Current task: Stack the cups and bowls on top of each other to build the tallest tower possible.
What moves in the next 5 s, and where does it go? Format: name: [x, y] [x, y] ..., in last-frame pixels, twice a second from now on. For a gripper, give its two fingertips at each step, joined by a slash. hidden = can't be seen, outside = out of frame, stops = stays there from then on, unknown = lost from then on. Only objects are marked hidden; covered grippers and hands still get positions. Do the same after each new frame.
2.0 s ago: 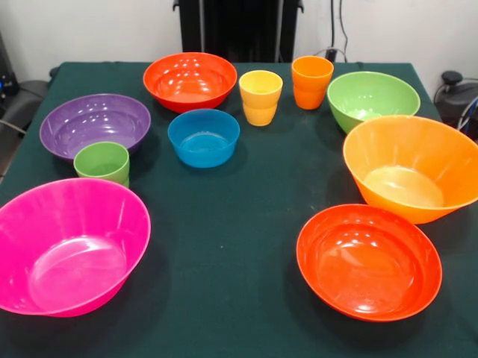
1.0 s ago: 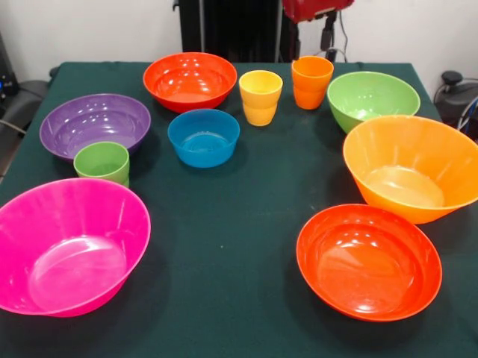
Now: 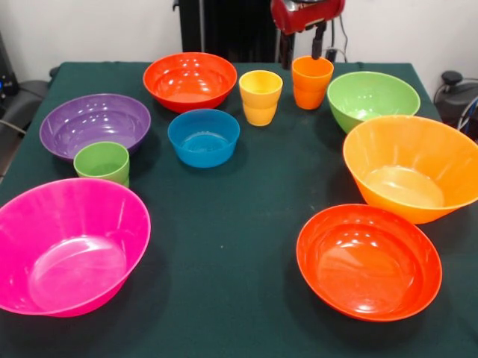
gripper: [315, 59]/[294, 66] [320, 60]/[299, 68] [329, 59]/[310, 67] [340, 60]/[321, 68] [348, 59]/[328, 66] [362, 72]/[341, 78] [372, 85]/[350, 91] [380, 102]/[359, 108] [384, 109]/[361, 115] [386, 121]/[363, 126] [391, 139]/[368, 145]

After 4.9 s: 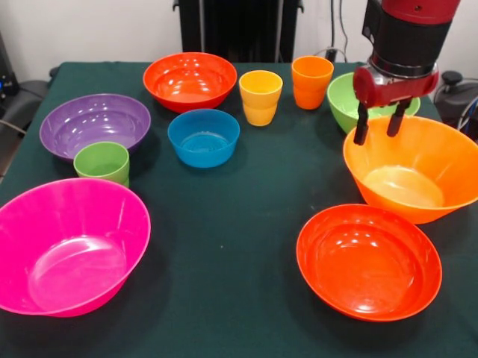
gripper: [390, 136]/[366, 141] [386, 145]/[362, 151] [351, 153]/[326, 158] [345, 155]/[321, 160] [347, 153]/[323, 158] [352, 151]/[328, 157] [356, 150]/[333, 156] [358, 148]/[335, 154] [359, 147]/[337, 153] [361, 150]/[339, 156] [359, 155]/[353, 156]

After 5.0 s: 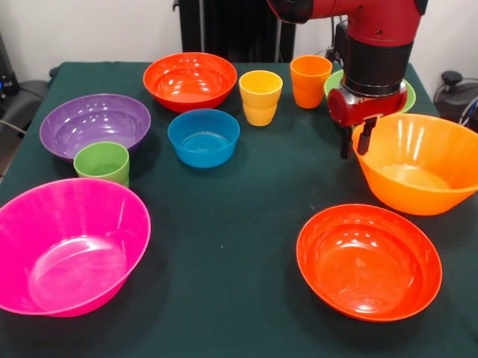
large orange bowl: [422, 163] [422, 165] [425, 163] [438, 159] [442, 157] [435, 145] [435, 145] [423, 145] [415, 145] [412, 145] [408, 144]
gripper: [359, 155]/[353, 156] [359, 154]/[353, 156] [364, 152]/[359, 154] [379, 146]/[376, 147] [387, 138]/[386, 138] [389, 131]/[389, 131] [385, 121]/[385, 121] [375, 116]/[375, 116] [365, 116]/[365, 116] [365, 117]/[365, 117] [359, 116]/[359, 116]

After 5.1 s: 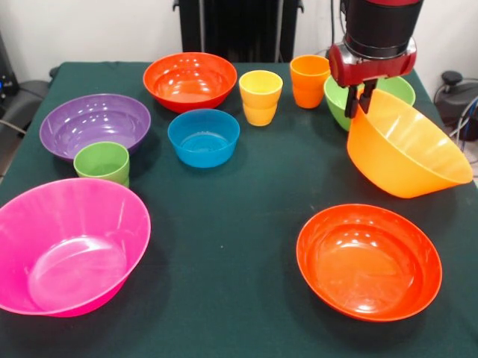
large orange bowl: [407, 144] [400, 153] [399, 160] [397, 160] [391, 156] [370, 155] [348, 156] [345, 157] [341, 158] [331, 159] [312, 162]
gripper: [359, 116]/[359, 116] [353, 127]/[353, 127] [347, 143]/[347, 143] [346, 140]/[346, 140] [342, 134]/[342, 134] [321, 138]/[321, 138] [296, 142]/[296, 142] [296, 144]/[296, 144] [293, 145]/[293, 145] [284, 146]/[284, 146] [260, 147]/[260, 147]

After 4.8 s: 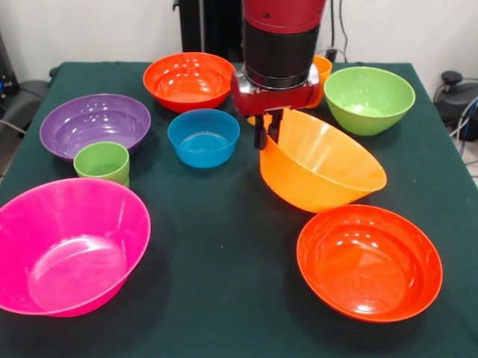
large orange bowl: [320, 161] [300, 163] [289, 163] [271, 168] [262, 172] stops
gripper: [270, 147]/[270, 147] [244, 147]/[244, 147] [233, 144]/[233, 144] [241, 139]/[213, 142] [244, 137]/[216, 140] [272, 119]/[243, 124] [297, 99]/[268, 105] [320, 82]/[294, 90] [311, 80]/[288, 90] [297, 83]/[276, 93] [270, 84]/[249, 94]

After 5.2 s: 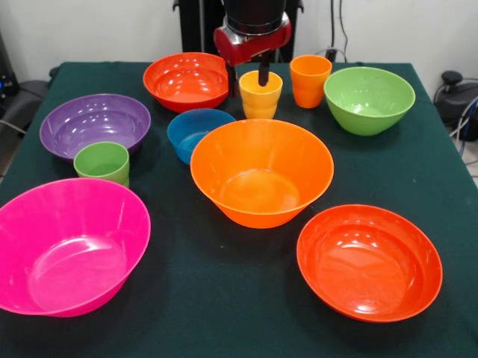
yellow cup: [261, 97] [261, 97] [261, 97] [261, 97] [261, 97] [261, 97] [267, 94] [274, 92] [276, 91] [284, 89] [292, 87]
gripper: [262, 85]/[241, 94] [265, 76]/[245, 86] [264, 76]/[244, 86] [262, 83]/[244, 94] [263, 86]/[246, 97] [264, 87]/[248, 98] [265, 89]/[254, 98] [261, 94]/[261, 94] [262, 94]/[262, 94] [273, 90]/[273, 90] [280, 90]/[280, 90]

